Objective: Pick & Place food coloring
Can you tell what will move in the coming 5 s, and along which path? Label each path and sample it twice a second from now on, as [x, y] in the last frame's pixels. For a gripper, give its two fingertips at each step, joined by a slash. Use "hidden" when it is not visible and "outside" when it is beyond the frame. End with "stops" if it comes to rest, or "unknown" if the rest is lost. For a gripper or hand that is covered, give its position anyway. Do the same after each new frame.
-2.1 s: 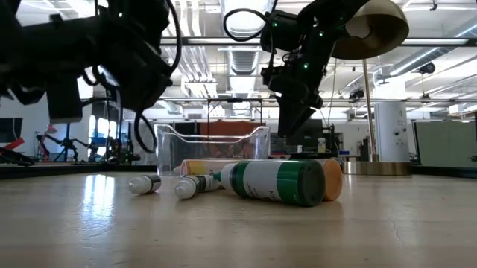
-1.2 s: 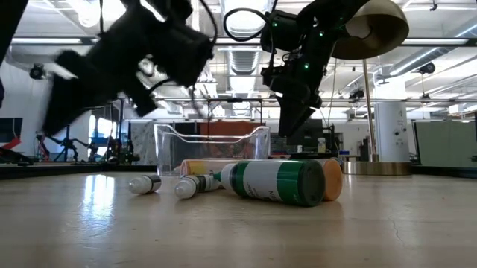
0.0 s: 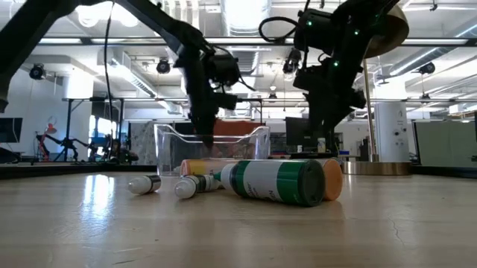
red food coloring bottle: hidden hidden [205, 154] [168, 96] [156, 102] [124, 115] [92, 128] [72, 133] [69, 129] [70, 133] [72, 146]
robot's left gripper: [208, 149]/[209, 150] [205, 167]/[205, 168] [207, 140]/[208, 141] [157, 95]/[158, 95] [148, 100]/[149, 98] [64, 93]/[67, 86] [26, 123]/[29, 120] [60, 139]/[62, 136] [54, 126]/[56, 122] [57, 127]/[60, 123] [76, 127]/[80, 120]
robot's right gripper: [310, 134]/[321, 136] [303, 129]/[315, 131] [302, 128]/[313, 130] [299, 126]/[310, 128] [297, 126]/[308, 128] [296, 126]/[308, 131] [303, 135]/[315, 139] [309, 141]/[321, 144] stops

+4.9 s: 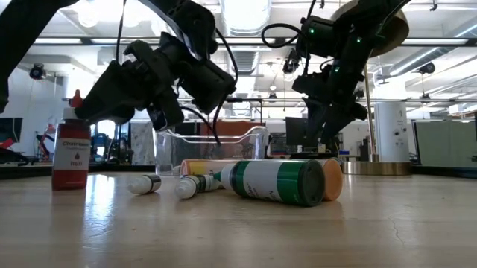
red food coloring bottle: [72, 146] [72, 146] [72, 146] [44, 145] [37, 145] [37, 145] [37, 145] [37, 145] [53, 134] [96, 104] [141, 84]
robot's left gripper: [72, 127]/[76, 120] [87, 121]/[89, 115] [99, 105]/[102, 100] [83, 124]/[83, 122] [89, 92]/[93, 85] [59, 90]/[61, 80] [54, 100]/[53, 88] [45, 115]/[37, 106] [49, 117]/[36, 110] [49, 116]/[44, 113] [140, 64]/[142, 61]
robot's right gripper: [309, 141]/[320, 144] [308, 140]/[320, 144] [309, 141]/[320, 145] [309, 141]/[321, 145] [310, 142]/[321, 145] [311, 143]/[322, 145] [314, 148]/[325, 151] stops

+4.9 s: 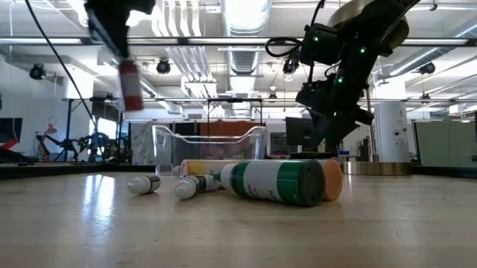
red food coloring bottle: [130, 81] [175, 112] [183, 151] [181, 151] stops
robot's left gripper: [128, 61]/[129, 58] [171, 98]/[174, 97] [179, 135]/[182, 135] [175, 132]/[178, 133] [170, 111]/[174, 113] [132, 73]/[134, 67] [35, 79]/[15, 65] outside outside outside outside

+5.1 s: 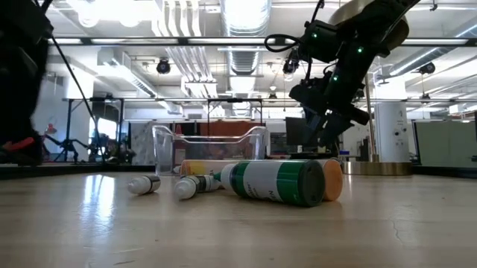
orange food coloring bottle: hidden [95, 103] [180, 98] [209, 136] [204, 142] [199, 148] stops
robot's left gripper: outside [100, 81]/[99, 78] [178, 86]/[178, 84] [205, 119]/[206, 120] [193, 132]/[196, 132] [194, 132]/[196, 132] [195, 132]/[197, 132] [192, 129]/[196, 130] [203, 77]/[206, 74] [181, 60]/[183, 51] [156, 57]/[158, 44]
robot's right gripper: [306, 144]/[318, 147] [306, 145]/[319, 147] [306, 145]/[319, 148] [306, 144]/[319, 147] [306, 144]/[320, 147] [306, 144]/[320, 147] [306, 144]/[320, 147] [306, 144]/[320, 147] [306, 146]/[316, 147] [308, 142]/[304, 146] [267, 148]/[259, 147]

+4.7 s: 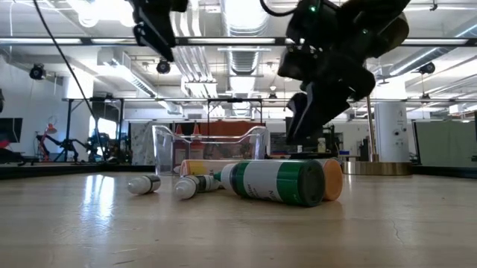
yellow food coloring bottle: [225, 170] [225, 170] [225, 170] [260, 159] [318, 140] [375, 126] hidden hidden hidden hidden hidden
robot's left gripper: [168, 58]/[170, 47] [147, 57]/[148, 44] [141, 53]/[140, 40] [141, 55]/[140, 44] [143, 57]/[143, 48] [144, 57]/[142, 49] [144, 56]/[141, 50] [140, 67]/[136, 62] [146, 64]/[143, 58] stops
robot's right gripper: [294, 141]/[287, 144] [258, 169]/[251, 166] [245, 181]/[238, 177] [254, 182]/[250, 180] [326, 129]/[331, 131] [437, 89]/[445, 91] outside outside outside outside outside

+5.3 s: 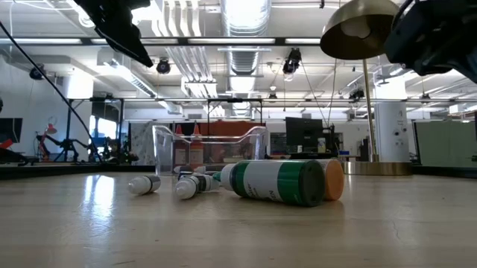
yellow food coloring bottle: hidden hidden [436, 121] [344, 112] [252, 103] [243, 128] [250, 143] [250, 146] stops
robot's left gripper: [149, 62]/[145, 56] [149, 62]/[146, 57] [130, 74]/[127, 72] [105, 59]/[104, 53] [89, 61]/[88, 53] [88, 68]/[89, 62] [94, 75]/[96, 70] stops
robot's right gripper: outside outside [436, 89]/[452, 90] [288, 65]/[297, 67] [239, 75]/[246, 77] [246, 114]/[253, 115] [252, 130]/[260, 130] [244, 134]/[253, 135] [245, 134]/[254, 135] [244, 134]/[254, 135] [244, 93]/[252, 96]

